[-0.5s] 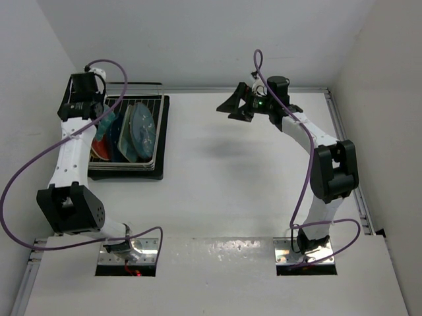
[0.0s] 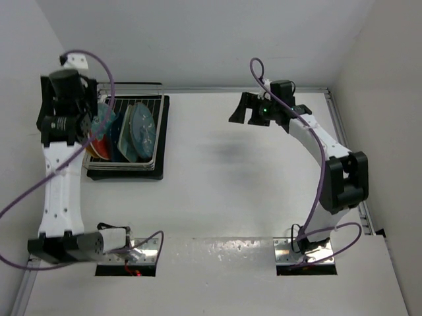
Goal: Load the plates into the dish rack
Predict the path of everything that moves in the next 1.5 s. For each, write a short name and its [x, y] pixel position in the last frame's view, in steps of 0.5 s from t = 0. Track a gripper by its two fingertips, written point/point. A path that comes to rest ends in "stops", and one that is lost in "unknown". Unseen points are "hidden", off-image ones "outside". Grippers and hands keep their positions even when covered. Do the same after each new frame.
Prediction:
robot's left gripper: [54, 102]/[82, 103] [85, 174]/[112, 182] [92, 181]/[117, 190] [92, 182]/[117, 190]
robot's right gripper: [230, 119]/[247, 122] [256, 148]/[277, 151] [266, 180]/[287, 185] [266, 187]/[287, 192]

